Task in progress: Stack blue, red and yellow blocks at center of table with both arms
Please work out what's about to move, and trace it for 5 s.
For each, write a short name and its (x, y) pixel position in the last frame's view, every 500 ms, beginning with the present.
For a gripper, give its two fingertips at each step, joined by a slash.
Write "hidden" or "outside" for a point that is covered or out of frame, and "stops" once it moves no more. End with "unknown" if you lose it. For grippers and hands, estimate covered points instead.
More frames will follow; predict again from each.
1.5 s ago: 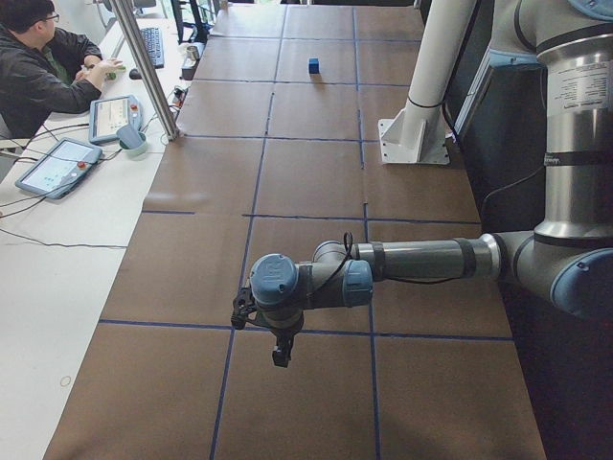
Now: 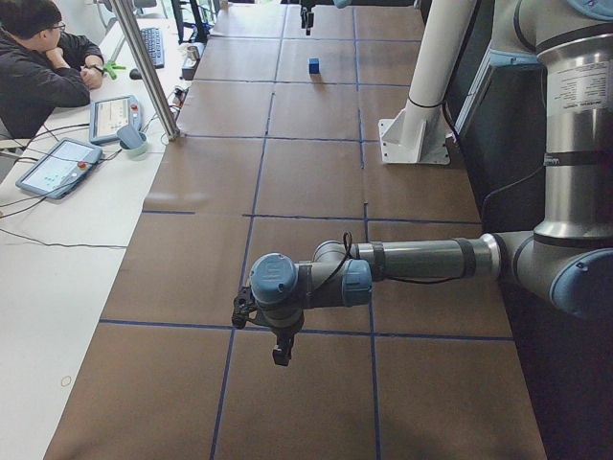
blue block: (313, 66) (313, 66) (313, 66) (309, 71) (305, 76) (301, 81) (299, 96) (297, 113) (294, 129) (295, 134) (297, 136)
robot's right gripper: (314, 46)/(310, 40) (312, 66)/(312, 59) (317, 76)/(317, 68) (322, 82)/(321, 74) (320, 82)/(319, 77) (308, 92)/(308, 87) (300, 122)/(300, 115) (300, 141)/(302, 134) (301, 145)/(302, 137) (293, 138)/(296, 126) (272, 106)/(275, 96)

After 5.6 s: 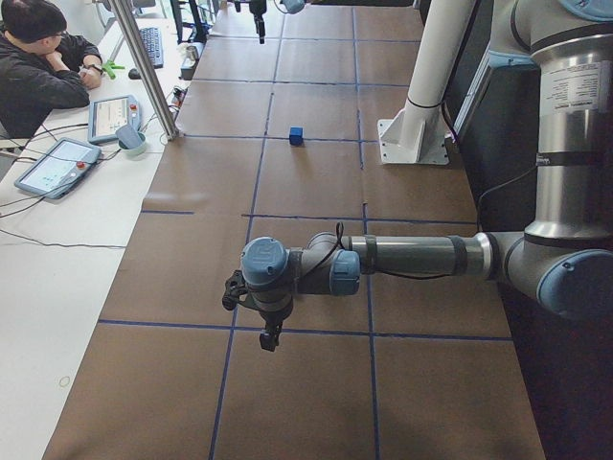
red block: hidden hidden (287, 280) (287, 280) (287, 280) (287, 280) (287, 280) (286, 276) (281, 251) (275, 227) (276, 193)
robot's left gripper: (275, 343)/(287, 309) (253, 328)/(270, 297) (253, 311)/(272, 283) (271, 288)/(288, 264) (286, 282)/(301, 259) (286, 287)/(301, 264) (281, 286)/(295, 263) (285, 289)/(298, 267) (284, 281)/(292, 267) (269, 250)/(276, 238) (274, 198)/(278, 186)
robot's right gripper: (271, 53)/(268, 44) (300, 23)/(295, 16) (325, 15)/(322, 8) stops

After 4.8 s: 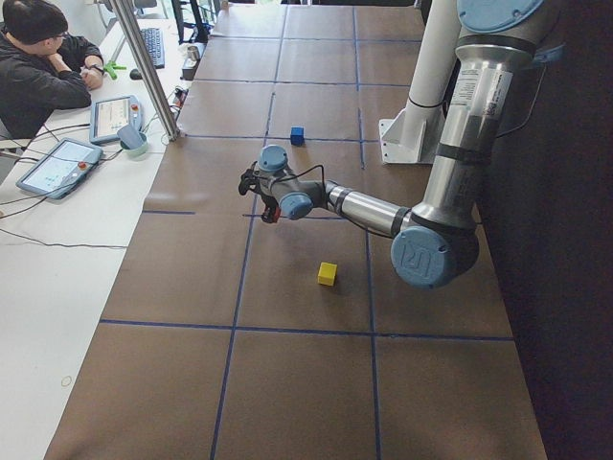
red block: (272, 214) (281, 167) (291, 139) (301, 123) stops
robot's left gripper: (270, 221)/(276, 209) (280, 172)/(282, 161) (300, 137)/(301, 128) (303, 130)/(304, 122) (299, 132)/(300, 124) (299, 134)/(300, 126) (299, 134)/(301, 125) (291, 132)/(294, 118) (278, 147)/(285, 129) (285, 210)/(298, 191) (309, 265)/(320, 242)

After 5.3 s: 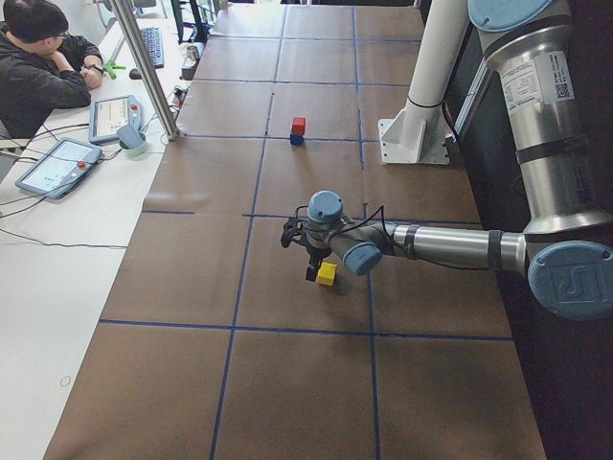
yellow block: (327, 274) (327, 274) (327, 274) (326, 274) (326, 271) (312, 231) (300, 183) (298, 126) (298, 114) stops
robot's left gripper: (312, 277)/(321, 253) (314, 283)/(319, 257) (322, 281)/(326, 257) (328, 288)/(333, 263) (330, 284)/(334, 266) (321, 257)/(326, 243) (301, 187)/(305, 175) (304, 130)/(306, 120) (302, 121)/(305, 113) stops

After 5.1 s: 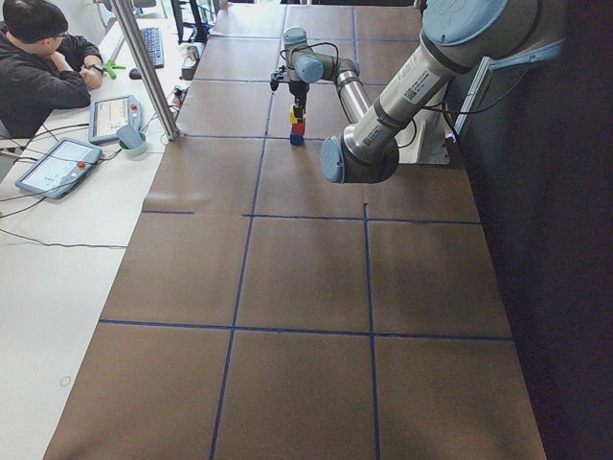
robot's left gripper: (301, 124)/(303, 116) (301, 124)/(303, 116) (300, 124)/(303, 112) (293, 117)/(297, 103) (282, 132)/(290, 115) (257, 197)/(271, 177) (259, 290)/(275, 261) (278, 320)/(287, 287) (277, 321)/(286, 287) (278, 325)/(287, 291) (286, 332)/(294, 298)

